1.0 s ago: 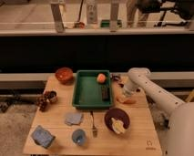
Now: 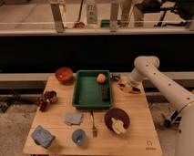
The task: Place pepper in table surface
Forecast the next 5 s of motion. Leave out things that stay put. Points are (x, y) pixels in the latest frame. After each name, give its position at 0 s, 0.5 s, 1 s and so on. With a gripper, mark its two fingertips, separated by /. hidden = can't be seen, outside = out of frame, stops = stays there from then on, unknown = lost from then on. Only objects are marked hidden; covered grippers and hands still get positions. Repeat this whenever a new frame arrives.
red chili pepper: (130, 91) (135, 85) (136, 85) (133, 89) (130, 96) (128, 100) (127, 102) stops
robot's right gripper: (127, 86)/(127, 85) (133, 81)/(133, 80) (131, 81)/(132, 80) (129, 88)/(129, 87) (125, 96)/(125, 95) (122, 102)/(124, 94) (121, 105)/(125, 92) stops

